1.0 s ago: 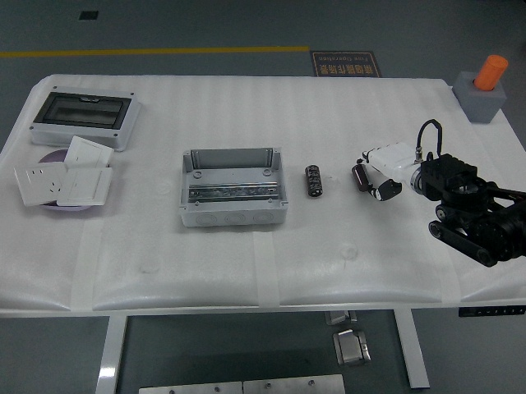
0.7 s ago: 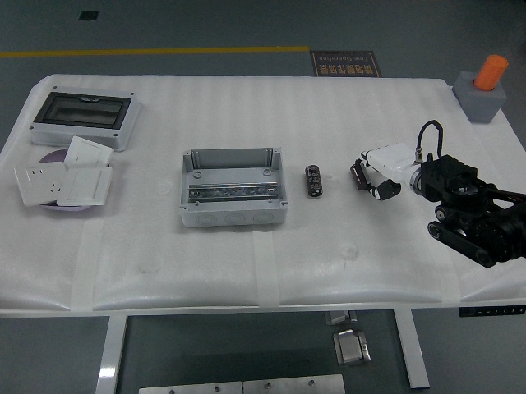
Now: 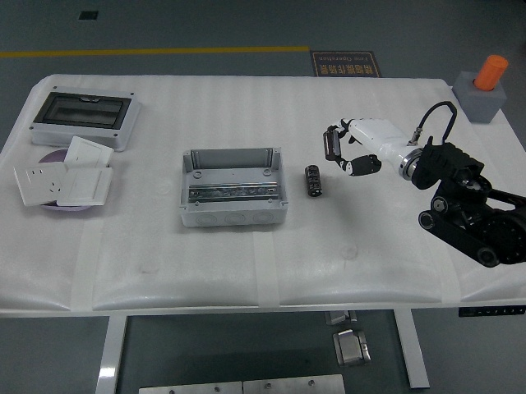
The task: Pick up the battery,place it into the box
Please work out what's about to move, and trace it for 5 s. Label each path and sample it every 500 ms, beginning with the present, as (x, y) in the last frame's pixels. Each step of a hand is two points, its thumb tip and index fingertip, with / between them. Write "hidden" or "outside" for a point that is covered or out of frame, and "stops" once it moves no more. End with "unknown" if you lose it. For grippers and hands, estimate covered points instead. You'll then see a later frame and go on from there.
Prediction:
dark cylindrical battery: (332, 145) (242, 146) (243, 197) stops
dark cylindrical battery: (313, 181) (313, 181) (313, 181) (313, 181) (313, 181) (313, 181) (313, 181) (313, 180) (311, 170) (271, 149) (235, 153)
white and black robot hand: (336, 159)/(328, 128) (247, 163)/(238, 126) (244, 190)/(240, 143) (278, 194)/(282, 135) (298, 208)/(298, 154) (305, 203)/(305, 154) (308, 201)/(309, 158) (312, 193)/(308, 159) (312, 184)/(307, 151) (271, 166)/(267, 128) (236, 170)/(231, 125)

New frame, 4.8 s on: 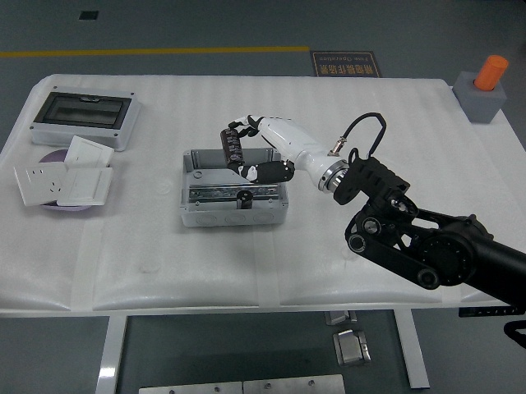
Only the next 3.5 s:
dark cylindrical battery: (232, 149) (239, 158) (242, 168) stops
white and black robot hand: (233, 167)/(228, 125) (241, 173)/(234, 126) (245, 140)/(253, 70) (321, 115)/(348, 51) (388, 96)/(430, 38) (417, 97)/(462, 47) (435, 95)/(482, 51) (440, 89)/(486, 47)

